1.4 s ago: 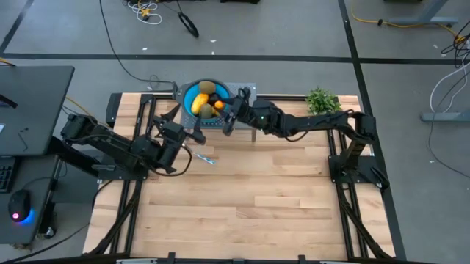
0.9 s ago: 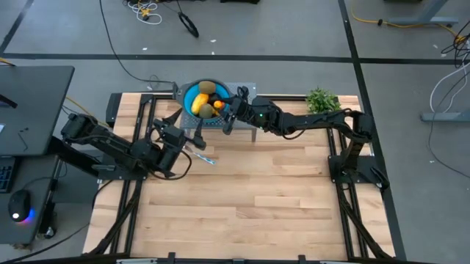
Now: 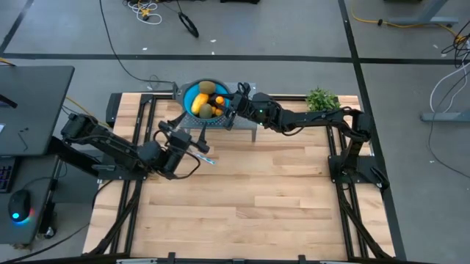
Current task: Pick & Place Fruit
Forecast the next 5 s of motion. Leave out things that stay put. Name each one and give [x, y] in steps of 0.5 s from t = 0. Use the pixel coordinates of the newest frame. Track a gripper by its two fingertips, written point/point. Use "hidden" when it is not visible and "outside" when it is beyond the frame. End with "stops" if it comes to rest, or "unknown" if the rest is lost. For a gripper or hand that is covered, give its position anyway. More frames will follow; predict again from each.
robot's right gripper: [216, 102]/[220, 95] [217, 99]/[221, 91] [217, 100]/[221, 93] [217, 101]/[221, 93] [216, 102]/[220, 94] [216, 105]/[221, 94] [217, 112]/[223, 98] [237, 129]/[241, 117] [254, 131]/[258, 121] [259, 134]/[263, 124] [258, 133]/[262, 123]

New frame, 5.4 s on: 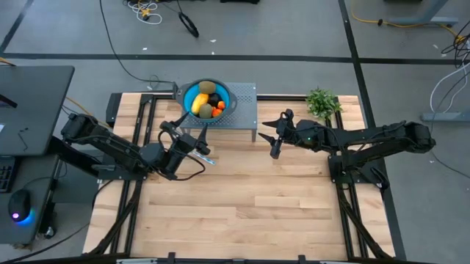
robot's left gripper: [189, 112]/[207, 124] [202, 117]/[215, 131] [213, 125]/[224, 142] [212, 121]/[224, 138] [215, 124]/[226, 142] [217, 125]/[228, 143] [217, 125]/[228, 143] [219, 128]/[229, 148] [217, 126]/[228, 144] [213, 124]/[226, 140] [221, 135]/[230, 154]
robot's right gripper: [258, 133]/[262, 123] [257, 139]/[260, 129] [257, 141]/[259, 131] [251, 150]/[253, 140] stops

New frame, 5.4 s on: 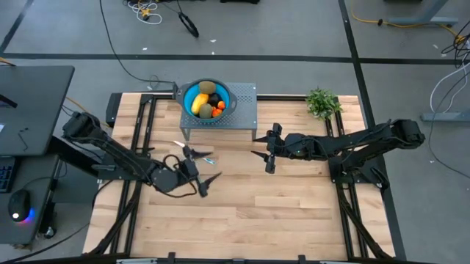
robot's left gripper: [213, 151]/[222, 169] [218, 166]/[223, 185] [208, 152]/[218, 167] [207, 150]/[218, 165] [199, 151]/[211, 165] [190, 151]/[203, 162] [188, 150]/[200, 160] [187, 149]/[200, 159] stops

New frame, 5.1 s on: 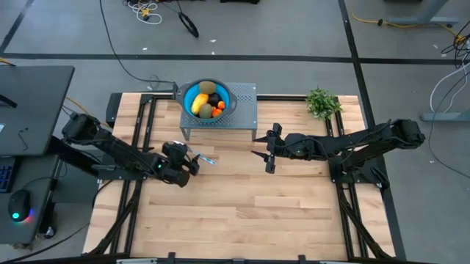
robot's left gripper: [187, 145]/[200, 155] [188, 147]/[201, 156] [189, 145]/[202, 154] [187, 139]/[201, 147] [196, 143]/[209, 151] [193, 147]/[206, 156] [182, 144]/[195, 153] [188, 151]/[201, 159] [198, 161]/[209, 171] [206, 161]/[216, 172] [186, 147]/[199, 156]

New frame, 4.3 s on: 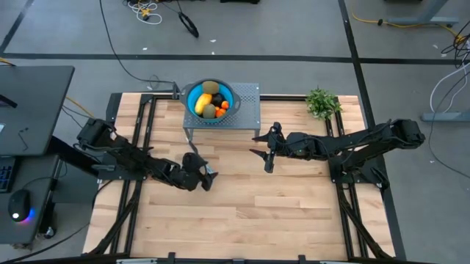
knife with blue handle: [200, 157] [201, 158] [203, 158] [205, 159] [205, 159] [213, 166] [221, 172] stops
robot's left gripper: [207, 163]/[217, 173] [192, 148]/[204, 159] [187, 149]/[199, 157] [196, 155]/[207, 163] [197, 148]/[208, 159] [194, 147]/[206, 155] [209, 155]/[220, 166] [212, 156]/[223, 167] [198, 149]/[210, 161] [193, 156]/[205, 169] [192, 168]/[201, 182]
robot's right gripper: [250, 150]/[252, 139] [250, 150]/[252, 140] [250, 149]/[252, 140] [250, 149]/[252, 140] [248, 147]/[251, 137] [248, 147]/[251, 137] [247, 153]/[249, 143] [249, 170]/[248, 159] [242, 186]/[244, 176] [227, 191]/[231, 182] [222, 190]/[227, 182]

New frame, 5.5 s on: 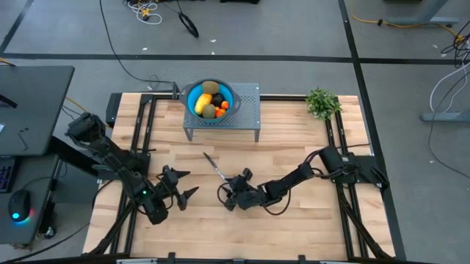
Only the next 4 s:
knife with blue handle: [220, 172] [218, 172] [214, 174] [214, 172] [220, 175] [229, 177] [250, 157] [255, 140] [253, 133]
robot's left gripper: [190, 173]/[199, 187] [190, 173]/[198, 188] [190, 174]/[198, 188] [190, 174]/[198, 188] [190, 176]/[197, 192] [189, 178]/[195, 194] [189, 179]/[196, 194] [190, 173]/[198, 189] [205, 168]/[212, 185]
robot's right gripper: [222, 186]/[226, 179] [224, 184]/[227, 179] [227, 181]/[229, 178] [228, 180]/[229, 178] [229, 183]/[230, 181] [239, 185]/[241, 183] [259, 169]/[261, 167] [268, 152]/[270, 151] [259, 142]/[261, 141]

